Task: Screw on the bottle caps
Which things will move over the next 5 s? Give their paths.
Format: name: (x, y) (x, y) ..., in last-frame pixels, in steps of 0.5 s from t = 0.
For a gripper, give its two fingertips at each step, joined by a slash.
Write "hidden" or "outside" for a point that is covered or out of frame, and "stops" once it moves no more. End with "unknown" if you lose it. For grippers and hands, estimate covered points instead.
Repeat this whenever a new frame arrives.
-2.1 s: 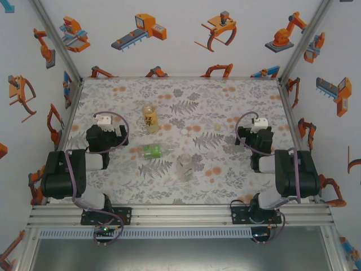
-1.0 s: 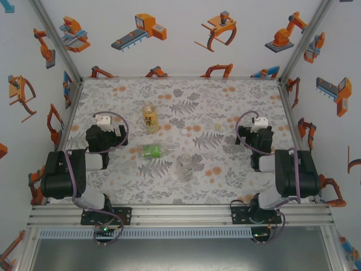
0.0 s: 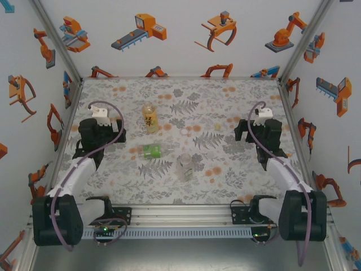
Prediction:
clear plastic bottle with green and white label: (184, 168) (184, 168) (184, 168) (184, 168) (184, 168) (184, 168) (184, 168) (189, 161) (191, 155) (190, 145) (191, 137)
robot's left gripper: (105, 122)/(124, 123) (109, 132)/(128, 133) (113, 132)/(131, 136) (112, 132)/(131, 136) (113, 133)/(133, 138) (116, 135)/(135, 140) (117, 135)/(136, 141) (129, 131)/(145, 140) (149, 123)/(157, 138) (162, 122)/(166, 143) (184, 119)/(183, 143)
robot's right gripper: (238, 121)/(255, 121) (217, 143)/(227, 130) (205, 167)/(208, 149) (194, 167)/(194, 150) (182, 169)/(180, 152) (176, 173)/(174, 160) (175, 172)/(173, 160) (178, 163)/(179, 150) (183, 153)/(187, 142) (181, 136)/(186, 124) (183, 131)/(186, 118)

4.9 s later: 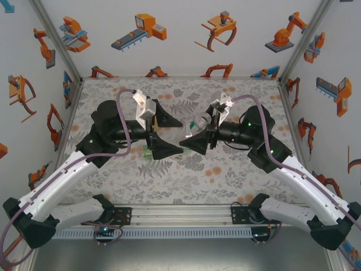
clear plastic bottle with green and white label: (191, 138) (193, 132) (193, 130) (193, 129) (193, 127) (184, 126) (169, 126) (162, 127) (156, 128) (152, 128) (150, 128)
robot's left gripper: (181, 119)/(181, 143) (199, 127)/(197, 148) (201, 133)/(199, 147) (201, 133)/(199, 147) (199, 132)/(198, 146) (185, 131)/(189, 143) (169, 129)/(175, 140) (161, 130)/(167, 142) (158, 132)/(165, 143) (154, 131)/(162, 141) (150, 131)/(159, 140)
robot's right gripper: (183, 131)/(186, 119) (186, 127)/(188, 113) (186, 127)/(189, 113) (187, 127)/(190, 113) (190, 130)/(194, 112) (199, 129)/(209, 114) (195, 127)/(207, 118) (186, 123)/(199, 117) (178, 120)/(191, 117) (190, 119)/(200, 119) (187, 119)/(193, 119)

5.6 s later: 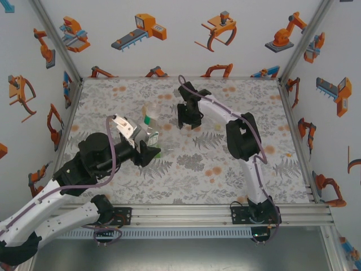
translucent white bottle cap: (184, 132) (185, 133) (185, 134) (186, 135) (188, 146) (190, 158) (192, 164) stops
robot's right gripper: (181, 120)/(190, 120) (178, 122)/(188, 122) (179, 124)/(187, 124) (181, 130)/(189, 129) (186, 146)/(195, 146) (187, 155)/(195, 155) (186, 155)/(196, 154) (185, 151)/(195, 150) (185, 152)/(195, 152) (185, 154)/(194, 153) (185, 155)/(190, 155)

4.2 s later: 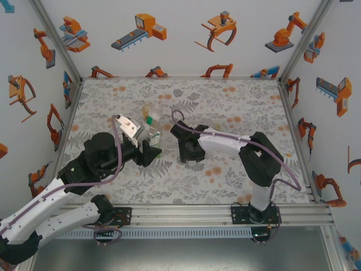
robot's right gripper: (185, 153)/(195, 152) (185, 155)/(193, 154) (183, 156)/(187, 156) (187, 155)/(192, 157) (194, 151)/(203, 153) (185, 148)/(197, 148) (185, 154)/(196, 153) (188, 158)/(198, 157) (188, 158)/(198, 157) stops

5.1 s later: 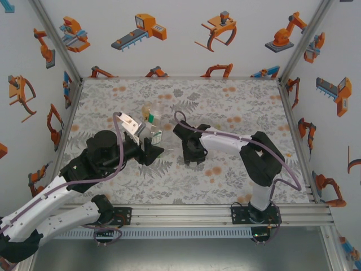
clear plastic bottle with green and white label: (152, 126) (158, 132) (164, 145) (166, 153) (168, 154) stops
translucent white bottle cap: (193, 164) (196, 158) (199, 151) (199, 148) (195, 147) (191, 145) (190, 147) stops
robot's left gripper: (154, 132)/(162, 140) (158, 139)/(166, 149) (162, 147)/(166, 160) (163, 152)/(165, 166) (164, 153)/(166, 167) stops
robot's right gripper: (188, 155)/(196, 154) (190, 147)/(198, 146) (195, 139)/(202, 136) (195, 144)/(198, 136) (190, 144)/(191, 134) (186, 143)/(187, 133) (184, 144)/(185, 135) (184, 145)/(185, 135) stops

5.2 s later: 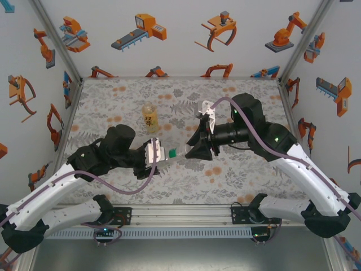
robot's right gripper: (182, 147)/(183, 138) (182, 146)/(184, 138) (184, 137)/(189, 135) (185, 139)/(191, 143) (187, 138)/(193, 144) (190, 134)/(201, 139) (194, 143)/(200, 129) (192, 161)/(189, 141) (187, 161)/(184, 144) (185, 159)/(183, 147) (183, 151)/(185, 143)

